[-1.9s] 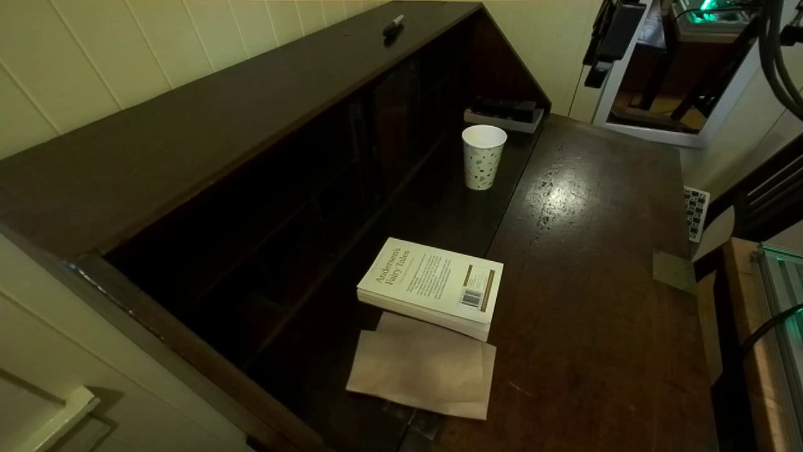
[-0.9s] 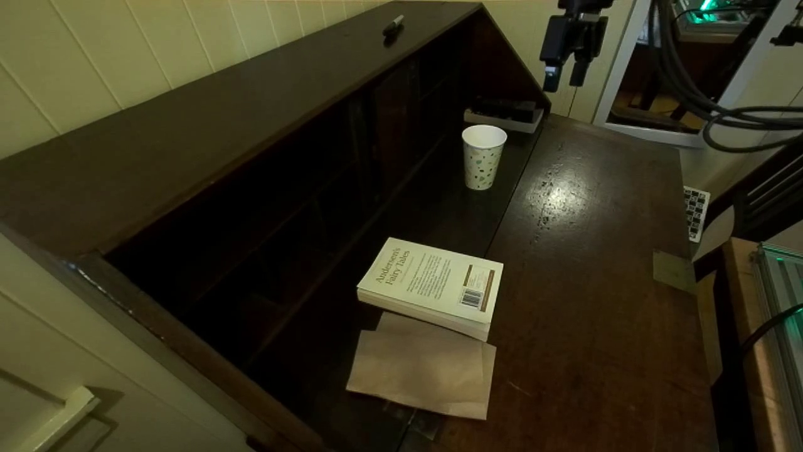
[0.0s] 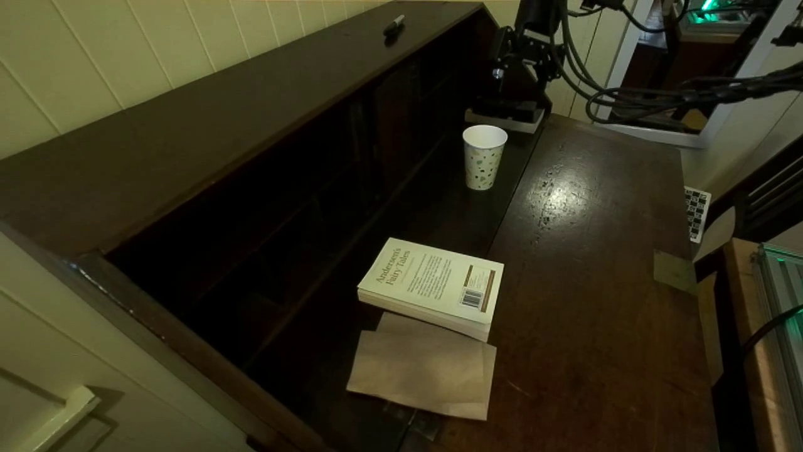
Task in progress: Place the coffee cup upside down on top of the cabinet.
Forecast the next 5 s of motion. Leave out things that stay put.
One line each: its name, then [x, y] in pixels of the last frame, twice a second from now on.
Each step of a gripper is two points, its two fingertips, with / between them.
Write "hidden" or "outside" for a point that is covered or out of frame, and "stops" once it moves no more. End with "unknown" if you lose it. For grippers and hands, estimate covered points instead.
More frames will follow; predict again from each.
gripper: [537, 100]/[501, 93] [534, 103]/[497, 97] [524, 120]/[486, 112] [512, 124]/[475, 114] [506, 133]/[468, 125] [504, 139]/[466, 132] [503, 148]/[465, 143] [507, 154]/[467, 151] [506, 160]/[467, 157] [504, 166]/[465, 164] [503, 170]/[464, 168]

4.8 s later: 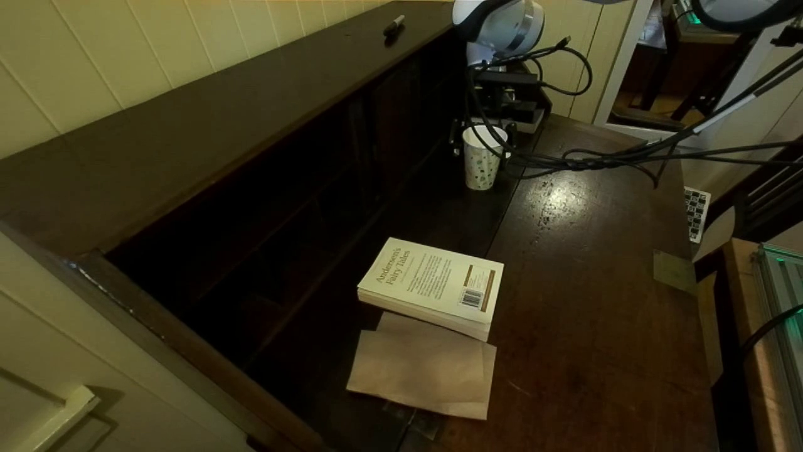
white speckled paper coffee cup: [483, 156] [483, 156] [483, 156] [486, 157] [486, 156] [485, 155] [484, 138] [486, 119] [482, 95] [475, 71] [471, 49]
gripper: [503, 169]/[464, 167] [502, 171]/[463, 169] [504, 173]/[465, 173] [502, 177]/[466, 177] [498, 178]/[472, 178] [496, 177]/[470, 177] [493, 161]/[467, 161] [493, 143]/[468, 143] [482, 120]/[458, 119] [472, 96]/[449, 93] [465, 73]/[442, 68]

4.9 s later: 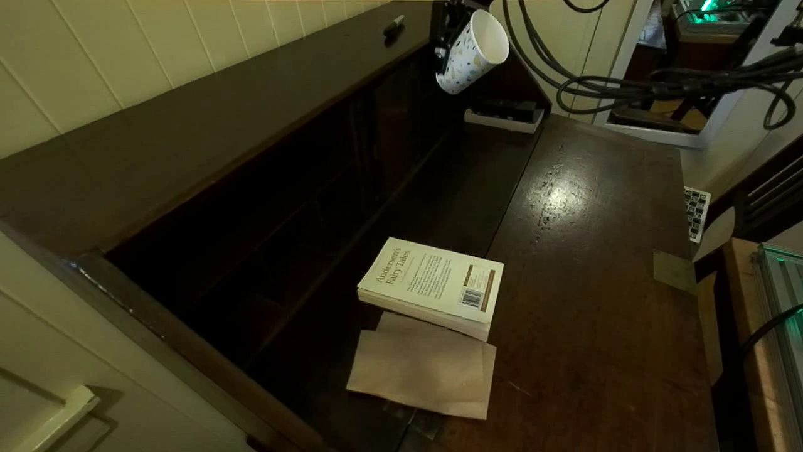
white speckled paper coffee cup: [473, 51] [460, 33] [440, 25] [420, 19] [400, 13] [392, 11] [384, 10] [382, 10] [380, 10] [373, 9] [365, 9]
gripper: [466, 76]/[443, 71] [452, 54]/[429, 47] [431, 38]/[408, 29] [411, 18]/[389, 5] [391, 13]/[369, 1] [371, 1]/outside outside outside outside outside outside

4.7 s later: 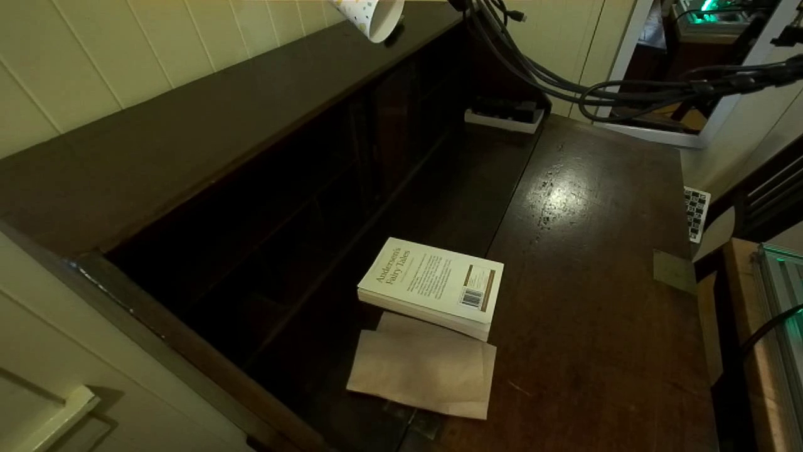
white speckled paper coffee cup: [370, 9] [362, 10] [356, 9] [353, 8] [351, 6] hidden hidden hidden hidden hidden [350, 2]

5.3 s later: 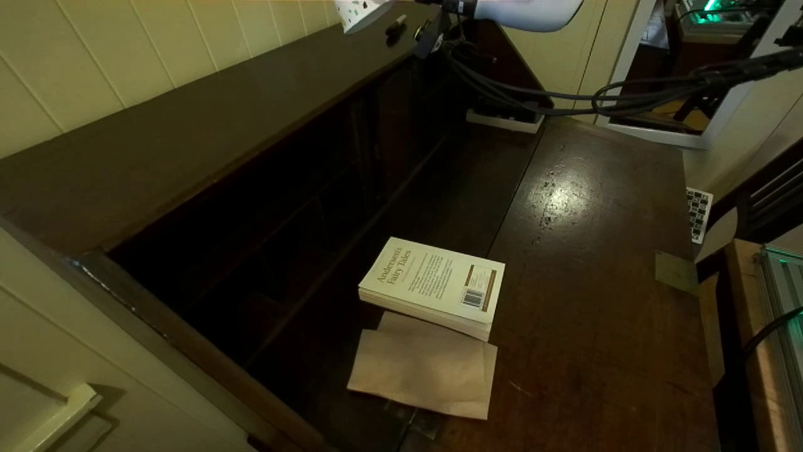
white speckled paper coffee cup: [356, 3] [359, 12] [360, 11] [367, 13] [374, 15] [377, 18] [379, 21] [378, 23] stops

